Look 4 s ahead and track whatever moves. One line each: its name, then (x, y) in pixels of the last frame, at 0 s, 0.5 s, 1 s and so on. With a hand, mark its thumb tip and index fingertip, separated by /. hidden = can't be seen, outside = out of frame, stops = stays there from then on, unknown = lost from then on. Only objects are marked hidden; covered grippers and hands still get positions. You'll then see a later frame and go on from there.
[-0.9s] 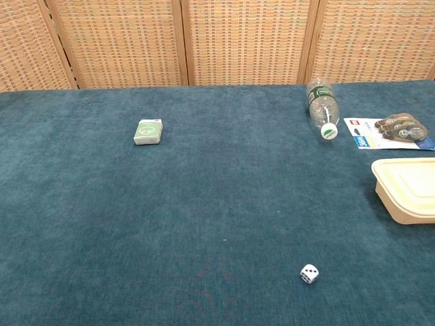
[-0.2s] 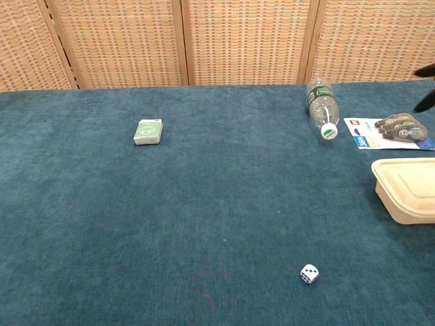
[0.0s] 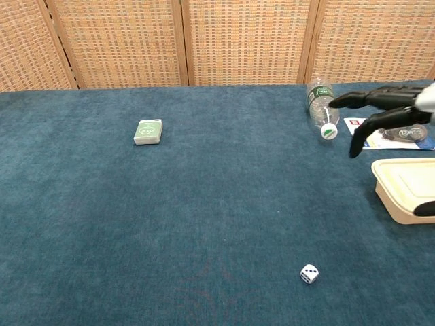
white die with dark pips: (309, 274) (309, 274) (309, 274) (309, 274) (308, 272) (296, 234) (277, 164) (286, 132) (316, 155)
silver and black robot hand: (415, 211)/(352, 156) (325, 241)/(292, 217) (321, 270)/(290, 249) (314, 281)/(284, 259) (311, 281)/(292, 267) (299, 240)/(287, 232) (284, 162)/(262, 143) (296, 97)/(253, 43) (322, 92)/(272, 7)

